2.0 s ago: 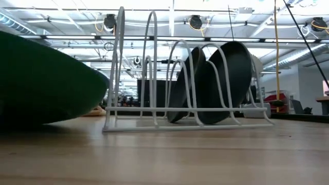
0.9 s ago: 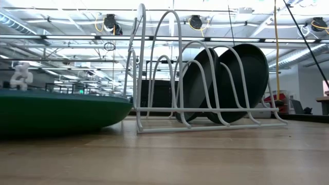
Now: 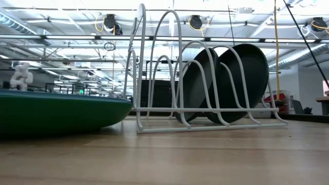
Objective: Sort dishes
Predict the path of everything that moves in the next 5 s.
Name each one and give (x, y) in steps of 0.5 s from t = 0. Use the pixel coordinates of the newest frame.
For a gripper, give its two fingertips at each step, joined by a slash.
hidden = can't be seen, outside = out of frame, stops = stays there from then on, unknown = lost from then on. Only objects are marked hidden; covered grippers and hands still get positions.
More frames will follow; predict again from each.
blue plate: (44, 101) (44, 101) (44, 101) (31, 97) (39, 46) (65, 10) (117, 0) (159, 0) (180, 0) (180, 3) (187, 16)

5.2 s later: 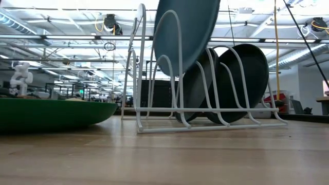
green plate: (33, 114) (33, 114) (33, 114) (33, 114) (33, 114) (33, 114) (33, 114) (40, 114) (35, 68) (68, 12) (100, 1)
blue plate: (187, 23) (193, 41) (193, 58) (184, 64) (180, 66) stops
robot's left gripper: outside outside outside outside outside (53, 36)/(48, 24) (35, 98)/(26, 106) (24, 139)/(14, 149) outside outside outside

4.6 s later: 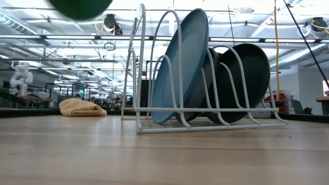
green plate: (77, 1) (106, 0) hidden (159, 0) (163, 3) (169, 17) (171, 24) (148, 59) (151, 64) stops

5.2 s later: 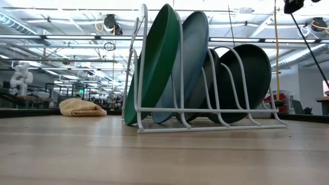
robot's left gripper: outside outside outside (88, 4)/(88, 4) (85, 35)/(85, 35) (87, 44)/(87, 44) (88, 50)/(88, 50) (89, 62)/(88, 62) stops
robot's right gripper: outside (281, 3)/(281, 3) (280, 4)/(280, 4) (276, 10)/(276, 10) (279, 18)/(279, 18) (270, 38)/(270, 38) (270, 49)/(270, 49) (268, 51)/(268, 51) stops

